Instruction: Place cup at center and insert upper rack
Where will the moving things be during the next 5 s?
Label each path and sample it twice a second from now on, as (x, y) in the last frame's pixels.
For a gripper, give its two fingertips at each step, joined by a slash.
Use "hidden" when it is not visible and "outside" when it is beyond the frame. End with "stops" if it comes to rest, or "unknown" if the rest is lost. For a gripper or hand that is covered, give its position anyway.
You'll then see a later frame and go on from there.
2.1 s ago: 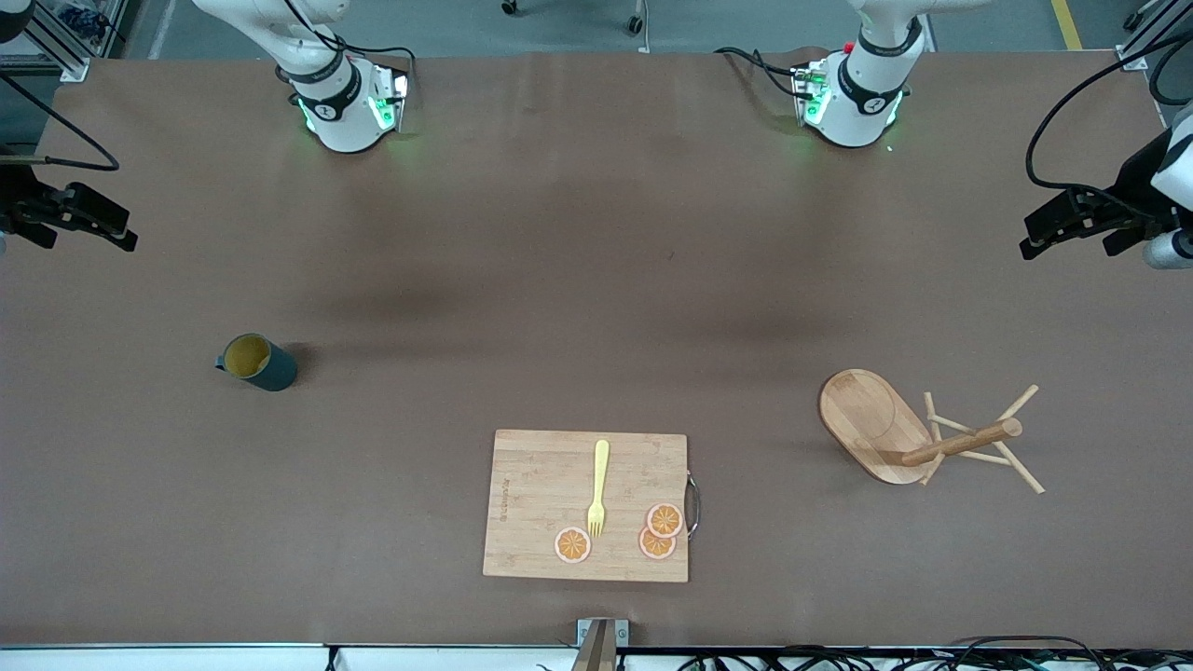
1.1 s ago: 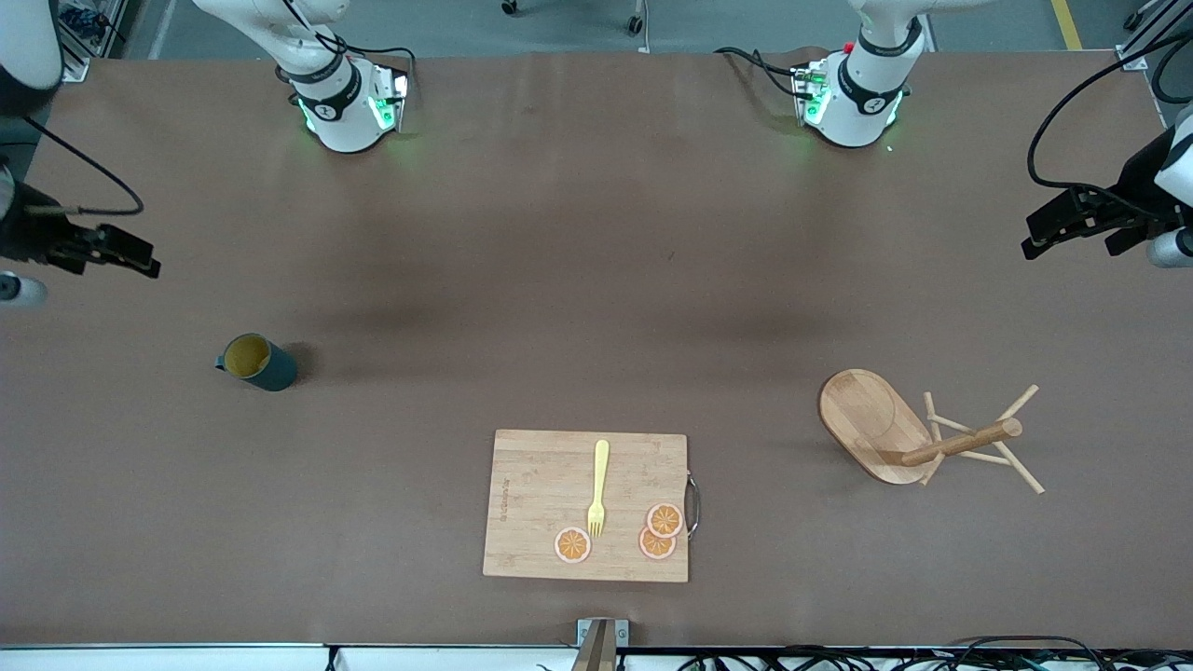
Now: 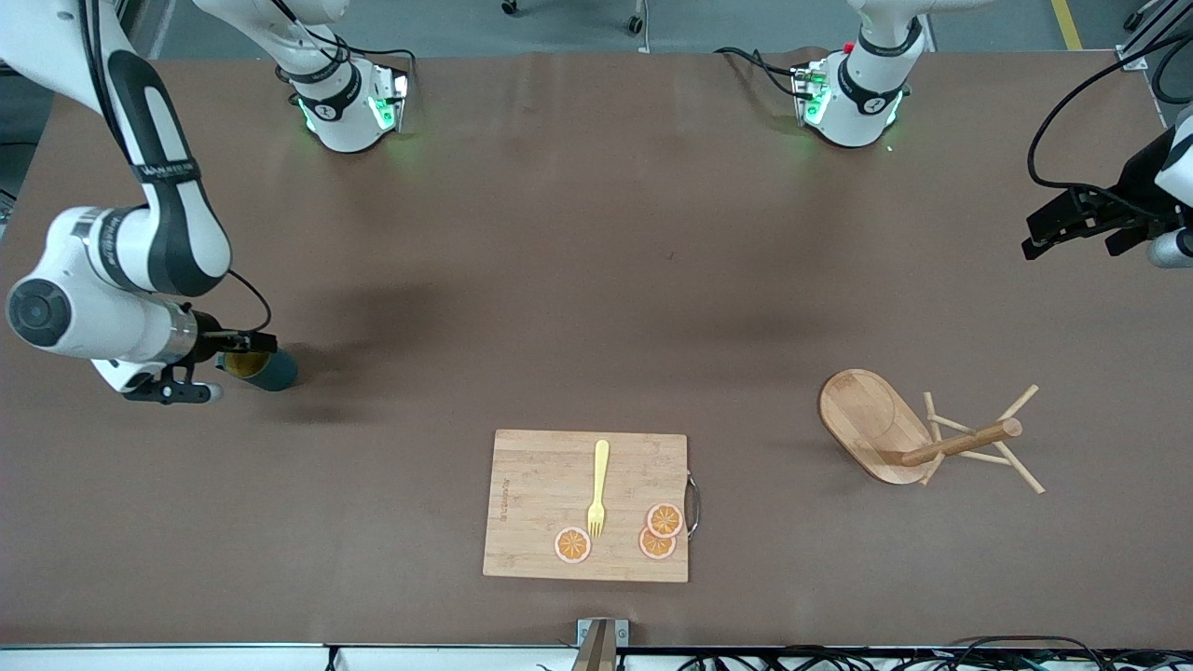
dark teal cup: (259, 362) (259, 362) (264, 356) (284, 348) (322, 350) hidden hidden (627, 288) (646, 292) stops
robot's left gripper: (1028, 253)/(1105, 250) (1028, 253)/(1105, 250) (1028, 253)/(1105, 250) (1028, 253)/(1105, 250) (1028, 253)/(1105, 250) (1029, 253)/(1106, 250) (1027, 254)/(1104, 250) (1021, 255)/(1098, 252) (1017, 255)/(1094, 252) (1009, 255)/(1086, 253) (996, 253)/(1073, 253)
robot's right gripper: (220, 345)/(271, 347) (245, 355)/(292, 358) (268, 348)/(285, 349) (284, 338)/(287, 338) (370, 336)/(373, 335) (511, 293)/(514, 292) (594, 284)/(597, 284) (646, 272)/(649, 272) (664, 277)/(666, 277) (662, 276)/(675, 275) (641, 270)/(689, 265)

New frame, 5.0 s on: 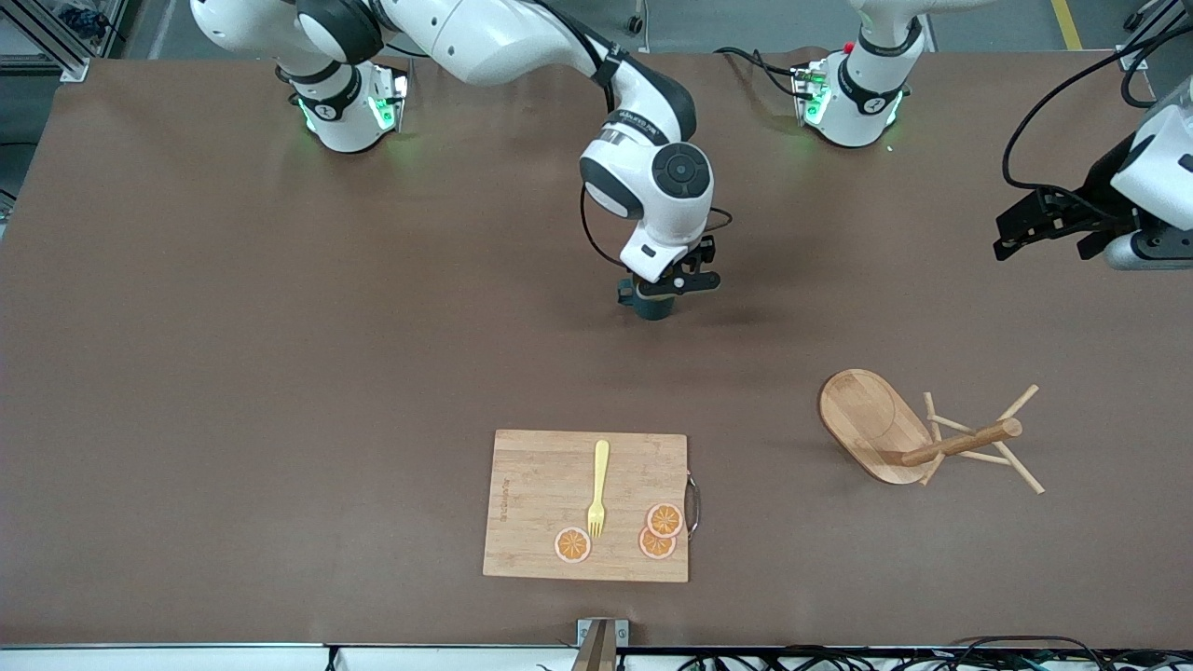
robot's left gripper: (999, 254)/(1076, 253) (945, 240)/(1022, 240) (821, 204)/(895, 200) (665, 176)/(734, 167) (569, 177)/(630, 161) (541, 206)/(592, 190) (552, 243)/(599, 234) (568, 261)/(613, 251) (579, 272)/(623, 261) (585, 280)/(630, 270) (586, 287)/(630, 278)
robot's right gripper: (644, 271)/(688, 267) (561, 283)/(620, 292) (326, 324)/(387, 348) (165, 345)/(229, 361) (27, 318)/(103, 323) (30, 293)/(106, 296) (54, 267)/(127, 269) (60, 262)/(132, 264) (60, 262)/(132, 263) (61, 262)/(134, 263) (44, 261)/(119, 262)

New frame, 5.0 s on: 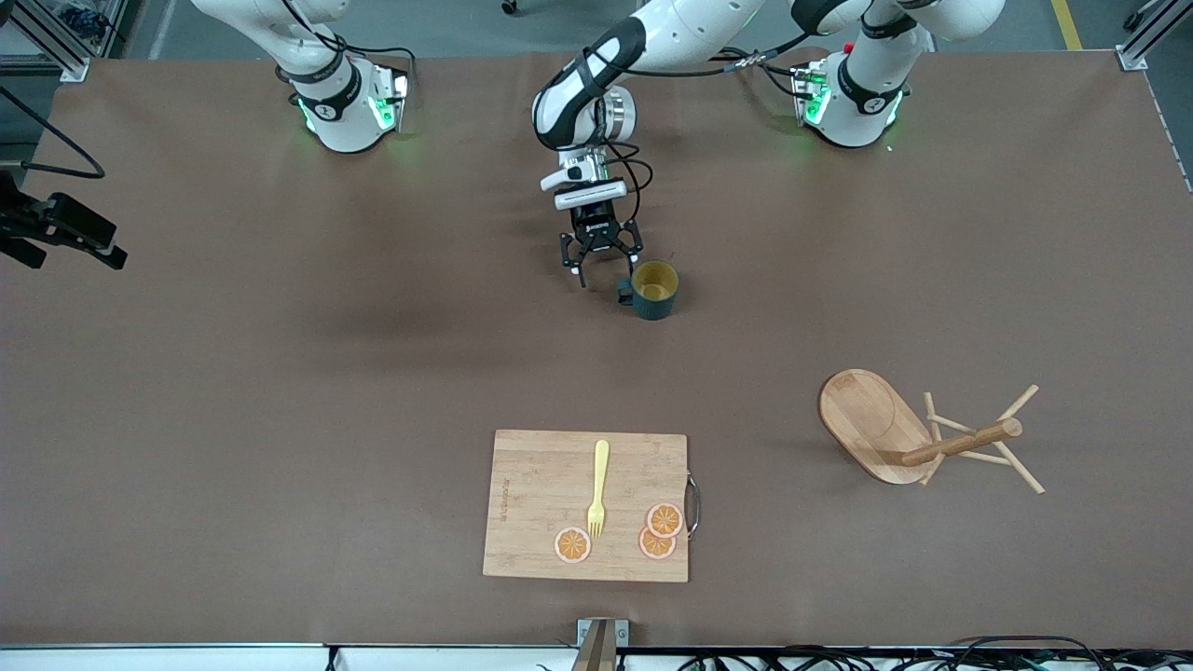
dark teal cup: (651, 291) (651, 291) (651, 291) (650, 291) (642, 295) (633, 300) (622, 303) (616, 308) (652, 327) (724, 348) (803, 374)
robot's left gripper: (586, 286)/(631, 277) (580, 292)/(624, 284) (582, 300)/(625, 292) (580, 310)/(621, 302) (584, 313)/(616, 308) (599, 317)/(609, 315) (597, 318)/(599, 317) (568, 322)/(570, 321) (600, 341)/(602, 340) (694, 382)/(695, 379) (792, 423)/(792, 420)

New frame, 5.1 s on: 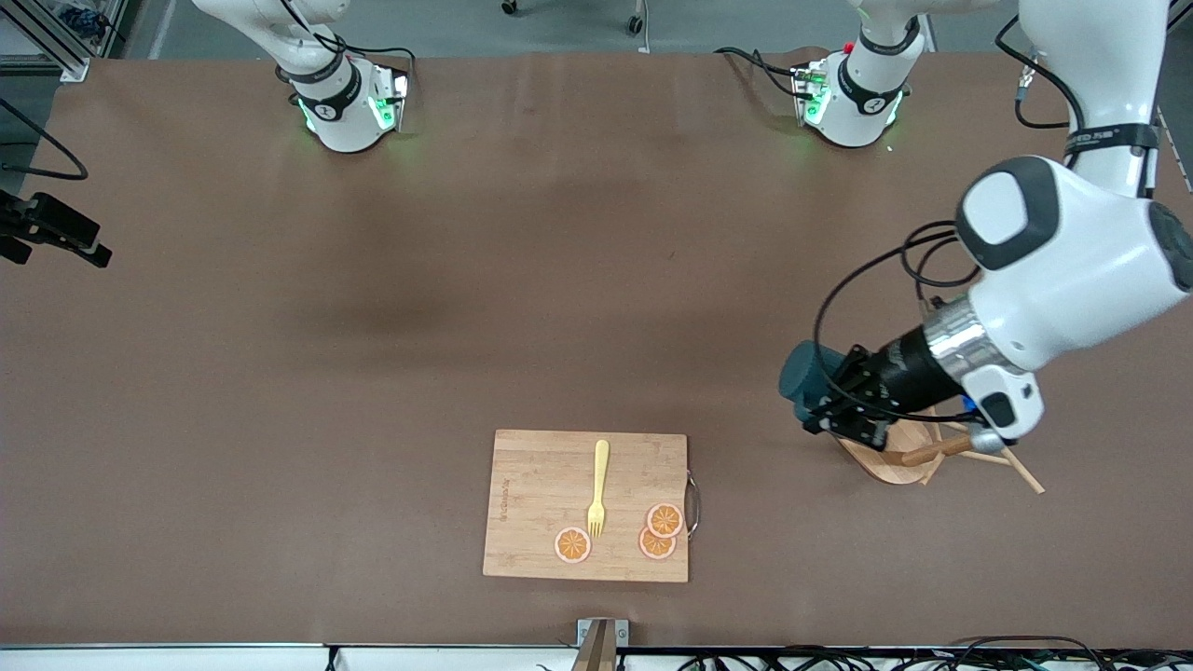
dark teal cup: (816, 378) (871, 390) (885, 391) (895, 392) (907, 398) (914, 403) (920, 411) (923, 427) stops
robot's left gripper: (809, 429)/(809, 425) (880, 444)/(879, 441) (894, 442)/(893, 439) (903, 442)/(902, 439) (917, 445)/(916, 442) (924, 453)/(923, 450) (931, 455)/(930, 452) (954, 473)/(943, 444) (1015, 469)/(990, 407) (1023, 336)/(1055, 302) (1052, 292)/(1116, 283)

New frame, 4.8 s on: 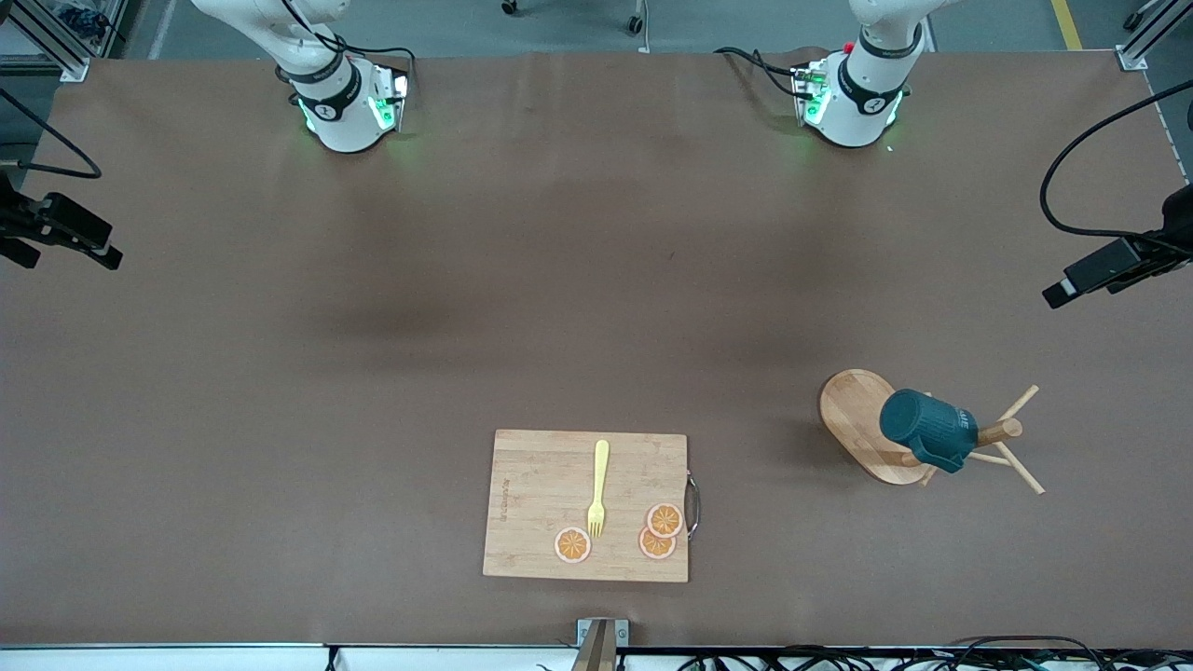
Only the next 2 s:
robot's left gripper: (1050, 302)/(1103, 287) (1039, 286)/(1112, 283) (1009, 274)/(1083, 274) (988, 271)/(1067, 274) (998, 273)/(1076, 274)
robot's right gripper: (38, 261)/(115, 262) (43, 262)/(120, 263) (59, 264)/(136, 263) (52, 264)/(128, 264) (68, 265)/(141, 266)

